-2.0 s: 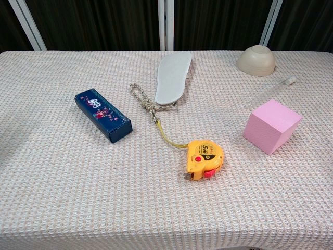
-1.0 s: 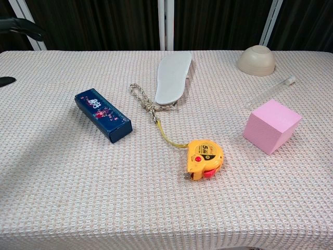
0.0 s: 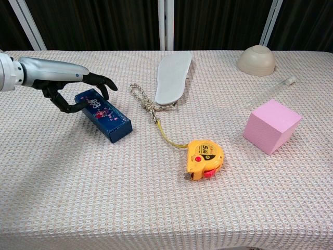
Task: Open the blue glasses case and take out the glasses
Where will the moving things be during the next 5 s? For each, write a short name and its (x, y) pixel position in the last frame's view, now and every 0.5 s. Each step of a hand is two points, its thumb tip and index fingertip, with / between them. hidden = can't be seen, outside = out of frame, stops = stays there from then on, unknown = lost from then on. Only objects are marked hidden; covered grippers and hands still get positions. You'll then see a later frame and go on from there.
blue glasses case: (103, 115) (84, 121) (83, 122) (83, 122) (83, 122) (83, 122) (87, 121) (89, 120) (91, 117) (92, 111) (90, 114)
silver and black robot hand: (88, 103)/(117, 90) (65, 103)/(93, 93) (60, 112)/(90, 86) (60, 132)/(93, 95) (60, 129)/(91, 95) (61, 129)/(90, 96) (66, 125)/(90, 98) (68, 120)/(90, 98) (70, 115)/(86, 98) (72, 104)/(86, 93) (71, 96)/(82, 92)

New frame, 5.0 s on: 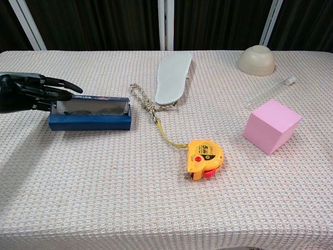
blue glasses case: (90, 114) (89, 111) (89, 108) (90, 107) (90, 108) (90, 108) (90, 108) (87, 106) (70, 104) (54, 104) (46, 110)
round black-framed glasses: (95, 117) (95, 116) hidden hidden hidden hidden hidden hidden hidden (65, 98) (55, 100)
silver and black robot hand: (71, 96)/(82, 92) (69, 94)/(79, 90) (61, 78)/(73, 72) (61, 65)/(77, 51) (69, 118)/(99, 94) (91, 124)/(122, 101) (99, 123)/(129, 101) (100, 117)/(126, 96) (91, 103)/(112, 79) (69, 88)/(87, 66) (54, 89)/(72, 67)

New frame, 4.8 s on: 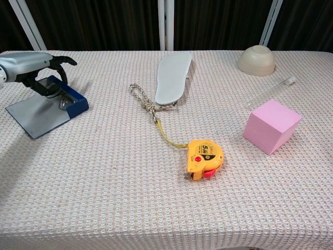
blue glasses case: (48, 107) (43, 116) (40, 122) (40, 124) (40, 124) (40, 124) (40, 124) (40, 123) (41, 120) (55, 110) (63, 105)
round black-framed glasses: (59, 97) (49, 104) (43, 109) (43, 110) (43, 110) (43, 110) (43, 110) (43, 110) (45, 106) (56, 97) (62, 101)
silver and black robot hand: (59, 87)/(76, 65) (47, 91)/(66, 71) (42, 90)/(62, 72) (45, 91)/(62, 76) (44, 103)/(59, 90) (45, 105)/(56, 95) (46, 104)/(55, 96) (48, 103)/(54, 96) (50, 98)/(55, 91) (62, 88)/(67, 80) (70, 84)/(75, 76)

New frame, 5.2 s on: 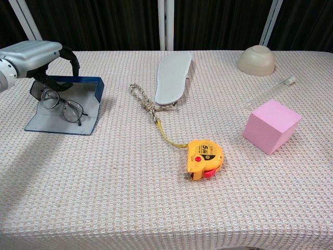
round black-framed glasses: (63, 106) (65, 104) (63, 108) (57, 119) (56, 121) (56, 120) (56, 120) (56, 120) (56, 119) (57, 118) (53, 124)
silver and black robot hand: (72, 84)/(76, 76) (75, 81)/(80, 72) (76, 81)/(81, 71) (76, 85)/(85, 73) (72, 88)/(86, 56) (62, 97)/(78, 71) (52, 118)/(69, 96) (50, 127)/(65, 111) (53, 125)/(61, 115) (55, 119)/(56, 115) (51, 124)/(51, 121)

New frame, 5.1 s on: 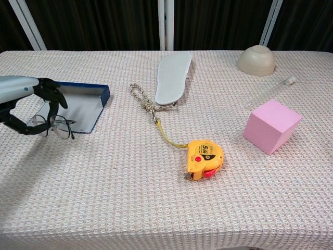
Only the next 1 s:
round black-framed glasses: (53, 126) (42, 157) (55, 154)
silver and black robot hand: (50, 125)/(50, 122) (38, 156)/(38, 153) (51, 145)/(81, 105)

